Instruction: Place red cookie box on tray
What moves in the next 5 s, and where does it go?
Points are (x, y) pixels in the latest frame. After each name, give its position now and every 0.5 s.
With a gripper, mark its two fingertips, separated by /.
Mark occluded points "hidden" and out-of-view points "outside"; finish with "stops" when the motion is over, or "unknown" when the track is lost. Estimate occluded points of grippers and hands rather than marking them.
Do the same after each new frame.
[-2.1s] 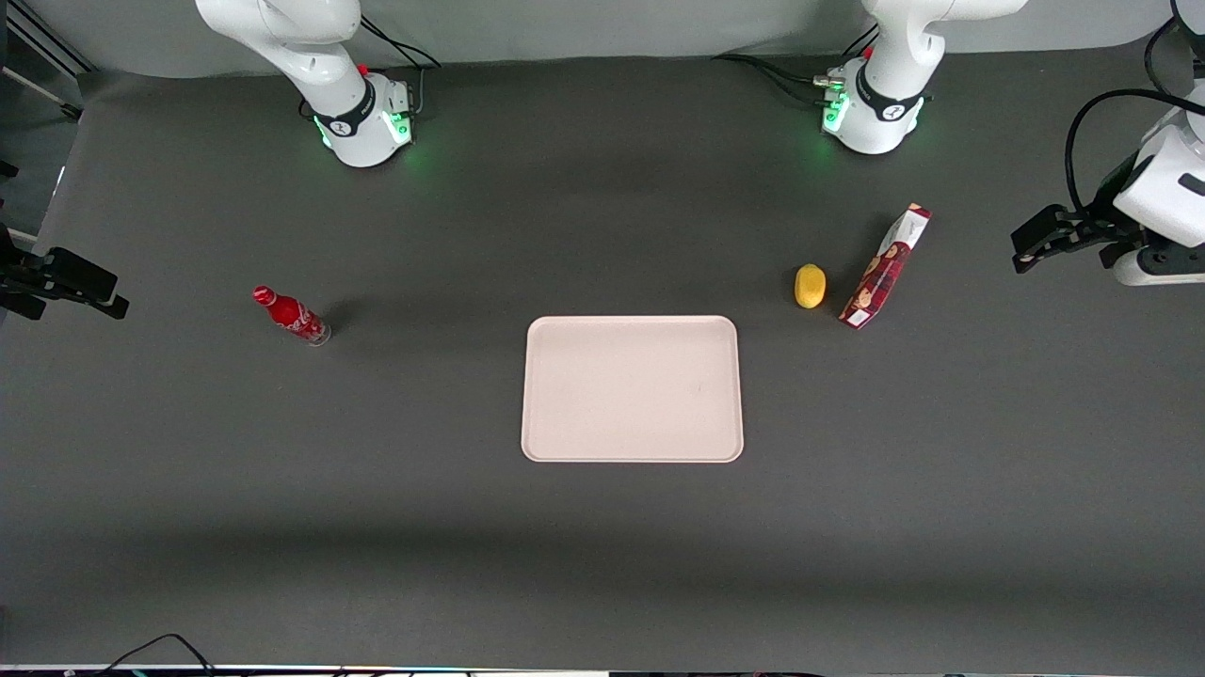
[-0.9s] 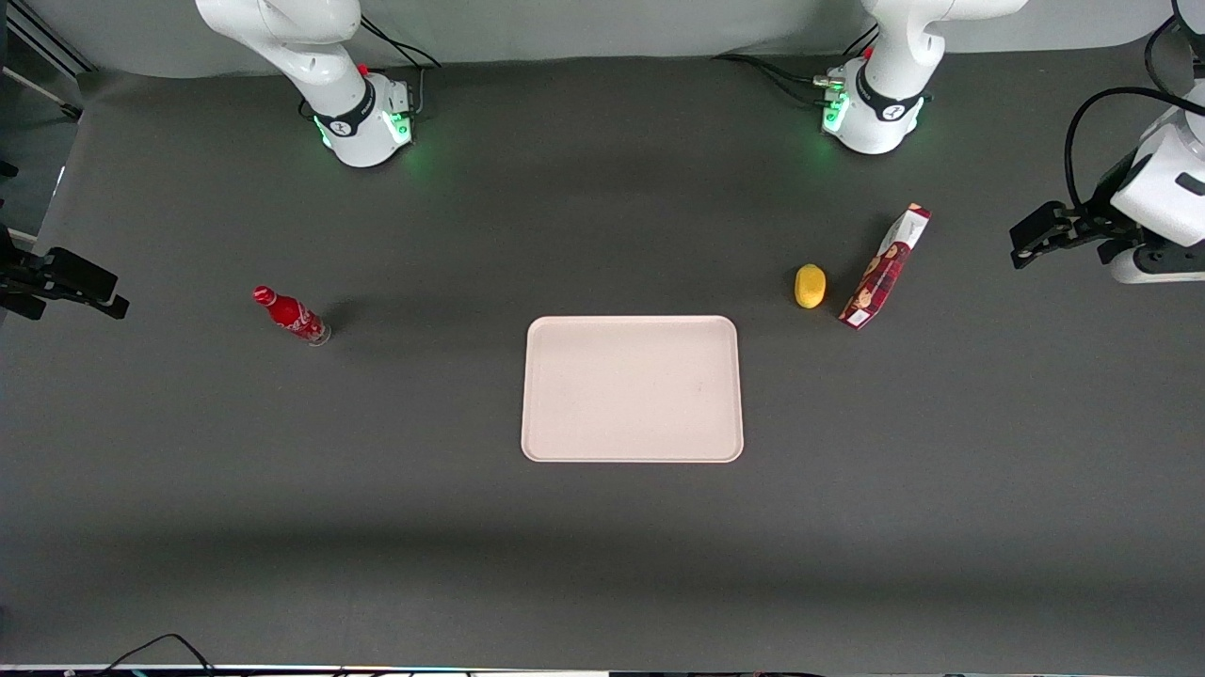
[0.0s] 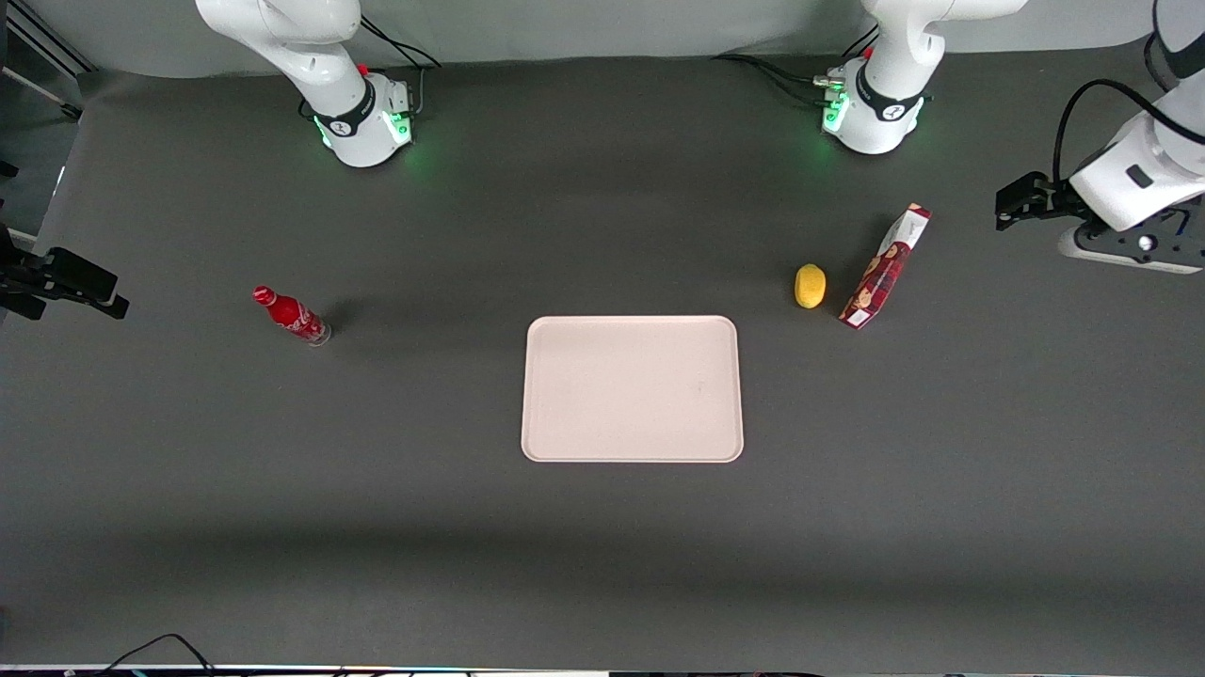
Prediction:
red cookie box: (885, 267) (885, 267) (885, 267) (885, 267) (885, 267) (885, 267) (885, 267) (885, 267) (922, 269) (965, 271) (968, 245)
gripper: (1001, 223)/(1076, 234) (947, 229)/(1009, 246) (910, 245)/(965, 266) (892, 252)/(941, 275) (877, 256)/(923, 279) (867, 262)/(911, 286) (868, 262)/(903, 281) (880, 271)/(887, 275) (892, 282)/(897, 284) (954, 271)/(961, 275) (988, 245)/(995, 248)

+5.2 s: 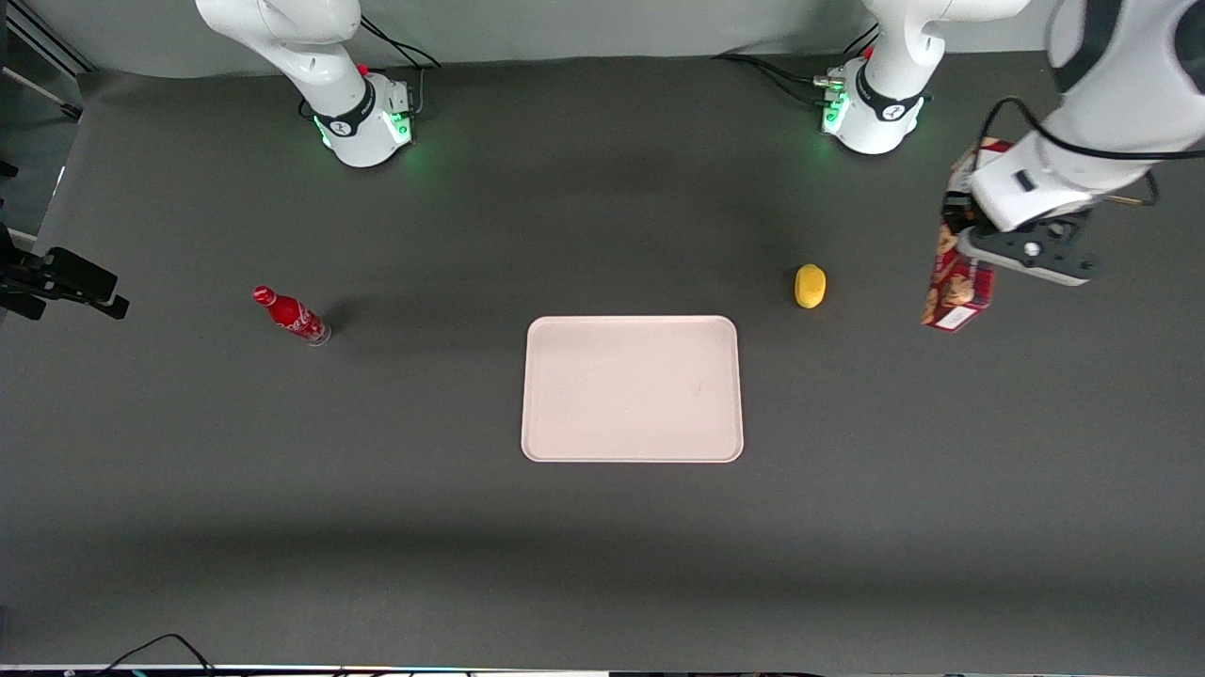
red cookie box: (968, 235) (820, 265) (752, 328) (730, 371) (720, 378) stops
gripper: (960, 246)/(968, 248) (813, 277)/(820, 277) (750, 338)/(756, 338) (725, 380)/(730, 379) (714, 387)/(720, 387) (710, 390)/(719, 390) (691, 394)/(738, 393) (704, 394)/(758, 392) (828, 334)/(898, 337) (1030, 267)/(1114, 264) (1043, 252)/(1127, 249)

